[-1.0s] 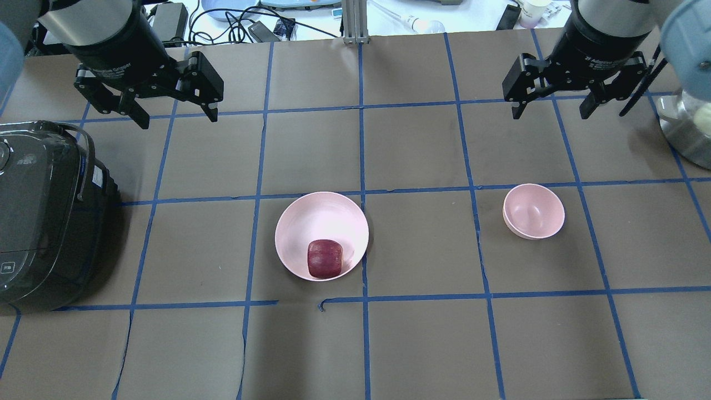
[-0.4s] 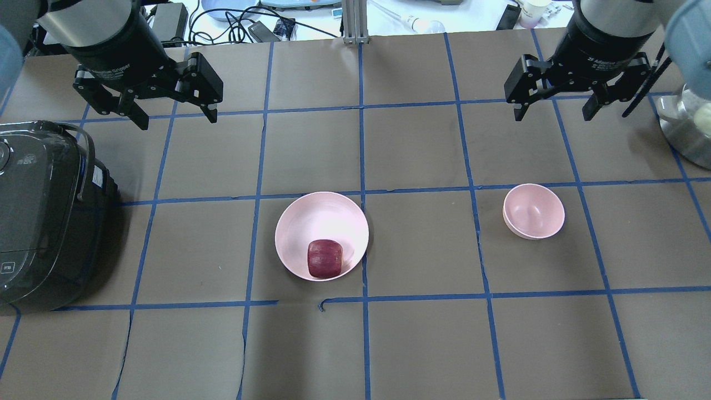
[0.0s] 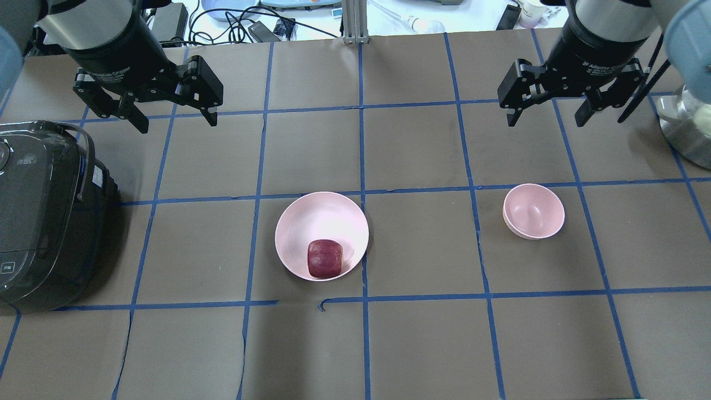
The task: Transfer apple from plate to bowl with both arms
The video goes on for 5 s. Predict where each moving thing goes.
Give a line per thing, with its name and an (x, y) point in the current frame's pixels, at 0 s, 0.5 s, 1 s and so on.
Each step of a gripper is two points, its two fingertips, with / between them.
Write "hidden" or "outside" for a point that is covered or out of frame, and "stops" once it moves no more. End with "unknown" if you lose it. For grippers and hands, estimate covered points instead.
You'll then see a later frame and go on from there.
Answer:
red apple: (324, 258) (324, 258) (324, 258) (324, 258) (324, 258) (326, 257) (328, 257) (328, 245) (324, 210) (320, 176) (319, 176)
small pink bowl: (533, 211) (533, 211) (533, 211) (533, 211) (533, 211) (533, 211) (533, 211) (532, 210) (527, 207) (522, 203) (457, 209)
robot's left gripper: (150, 128)/(212, 121) (149, 128)/(212, 121) (151, 130)/(214, 123) (206, 158)/(266, 152) (281, 210)/(330, 202) (301, 251)/(345, 246) (309, 260)/(350, 257) (315, 243)/(347, 241) (311, 194)/(345, 191) (304, 176)/(338, 171) (302, 175)/(337, 170)
robot's right gripper: (514, 120)/(577, 120) (512, 122)/(575, 122) (512, 121)/(575, 122) (512, 122)/(574, 123) (518, 131)/(579, 131) (571, 156)/(625, 160) (564, 193)/(609, 198) (544, 205)/(584, 212) (546, 218)/(565, 221) (544, 212)/(546, 213) (471, 211)/(473, 212)

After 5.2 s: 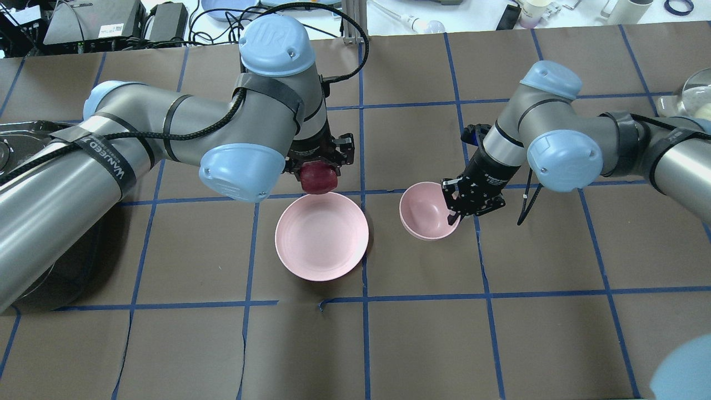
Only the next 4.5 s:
red apple: (319, 176) (322, 178) (339, 186) (381, 197) (423, 206) (439, 216) (439, 220) (436, 217) stops
robot's left gripper: (302, 176)/(336, 171) (306, 181)/(340, 174) (323, 190)/(356, 179) (356, 203)/(388, 187) (406, 212)/(435, 193) (426, 223)/(453, 206) (422, 228)/(454, 210) (397, 207)/(439, 191) (345, 180)/(399, 172) (248, 158)/(309, 155)
robot's right gripper: (455, 220)/(457, 221) (451, 231)/(453, 231) (455, 226)/(463, 227) (457, 195)/(495, 204) (517, 175)/(561, 187) (541, 175)/(589, 186) (548, 173)/(596, 184) (557, 148)/(608, 160) (549, 122)/(606, 133) (513, 125)/(574, 132)

